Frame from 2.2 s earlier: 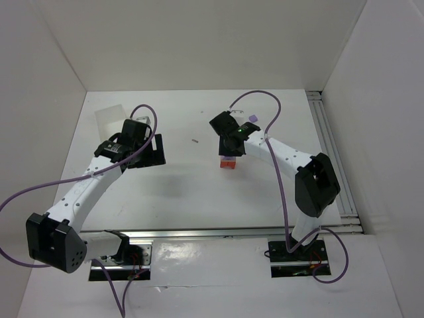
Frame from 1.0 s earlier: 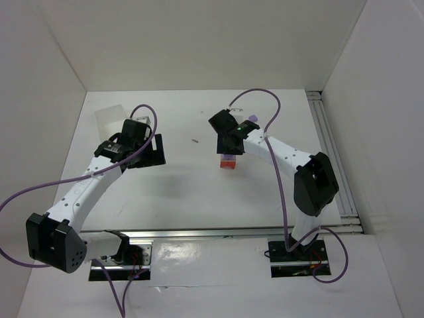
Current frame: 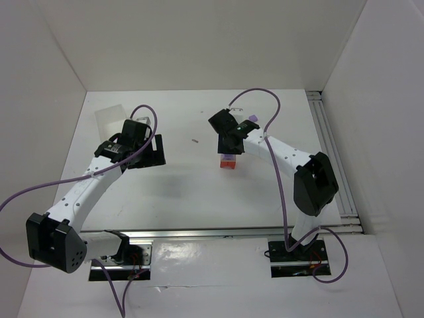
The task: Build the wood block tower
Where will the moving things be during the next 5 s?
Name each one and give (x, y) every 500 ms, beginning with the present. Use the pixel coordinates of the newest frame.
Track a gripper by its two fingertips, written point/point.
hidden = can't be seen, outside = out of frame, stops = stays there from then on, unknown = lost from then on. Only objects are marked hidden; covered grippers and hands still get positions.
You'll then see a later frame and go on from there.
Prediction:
robot's right gripper: (224, 150)/(233, 151) (225, 151)/(232, 151) (225, 151)/(232, 151) (225, 151)/(233, 151) (224, 151)/(234, 152) (221, 134)/(241, 135) (249, 122)/(266, 126) (249, 123)/(263, 126) (249, 116)/(261, 118) (246, 114)/(258, 116) (244, 116)/(258, 119)

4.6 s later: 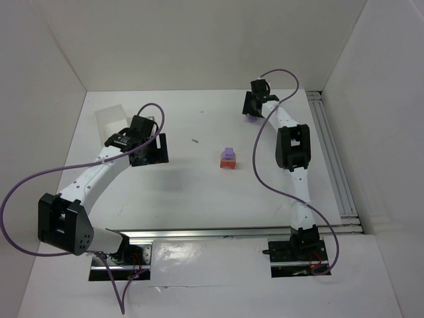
robot's right gripper: (246, 114)/(258, 116) (245, 117)/(258, 119) (242, 119)/(254, 119) (243, 119)/(254, 120) (245, 118)/(253, 118) (244, 116)/(253, 116) (244, 117)/(252, 117) (245, 118)/(251, 118) (248, 118)/(256, 120) (233, 145)/(240, 146) (231, 145)/(239, 146)

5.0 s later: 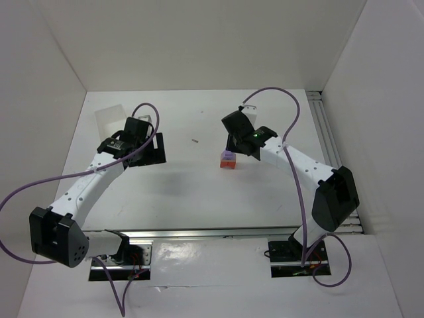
robot's right gripper: (231, 145)/(239, 146) (226, 143)/(233, 144) (225, 145)/(233, 146) (226, 146)/(234, 147) (226, 147)/(235, 148) (226, 148)/(234, 148) (226, 148)/(234, 149) (225, 149)/(234, 150) (222, 149)/(237, 150) stops

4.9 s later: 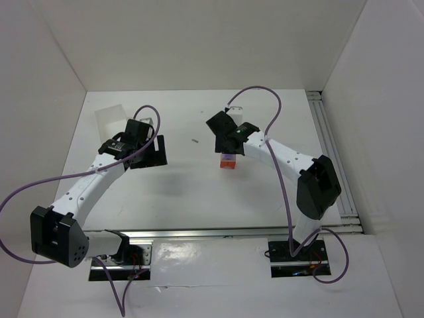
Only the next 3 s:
robot's right gripper: (222, 148)/(234, 149) (217, 128)/(240, 130) (277, 123)/(298, 132) (281, 135)/(302, 145) (283, 138)/(304, 148) (276, 143)/(297, 153) (276, 142)/(296, 152)

